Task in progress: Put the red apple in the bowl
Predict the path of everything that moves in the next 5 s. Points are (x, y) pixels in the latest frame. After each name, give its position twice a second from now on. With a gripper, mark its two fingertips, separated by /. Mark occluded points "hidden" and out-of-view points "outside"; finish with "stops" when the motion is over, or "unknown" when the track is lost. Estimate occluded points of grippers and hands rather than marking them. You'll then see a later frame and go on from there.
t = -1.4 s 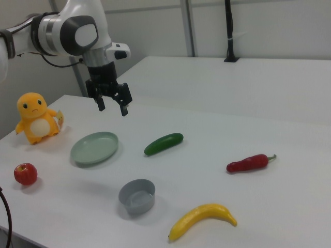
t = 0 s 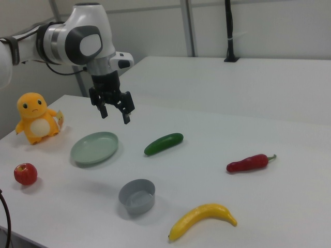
red apple: (26, 174) (26, 174) (26, 174) (26, 174) (26, 174) (26, 174) (26, 174) (27, 174) (29, 173) (31, 170) (46, 164)
gripper: (128, 123)/(108, 118) (114, 119)/(94, 115) (87, 119)/(67, 116) (83, 119)/(62, 116) (59, 128)/(38, 126) (33, 147)/(10, 147) (33, 162)/(11, 163) (36, 165)/(16, 167) (36, 166)/(19, 168) (36, 166)/(21, 168) (45, 153)/(30, 155)

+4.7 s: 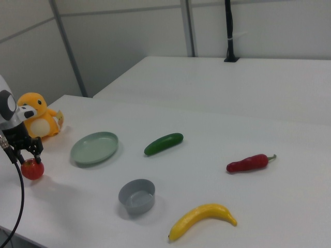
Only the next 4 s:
red apple: (33, 169) (58, 159) (83, 150) (111, 154) (128, 173) (133, 194) (135, 195) stops
gripper: (39, 163)/(24, 164) (53, 144)/(39, 145) (80, 135)/(66, 137) (127, 143)/(112, 143) (134, 164)/(118, 165) (145, 171)/(121, 172) (143, 147)/(123, 145) (134, 124)/(115, 116) (132, 125)/(112, 117)

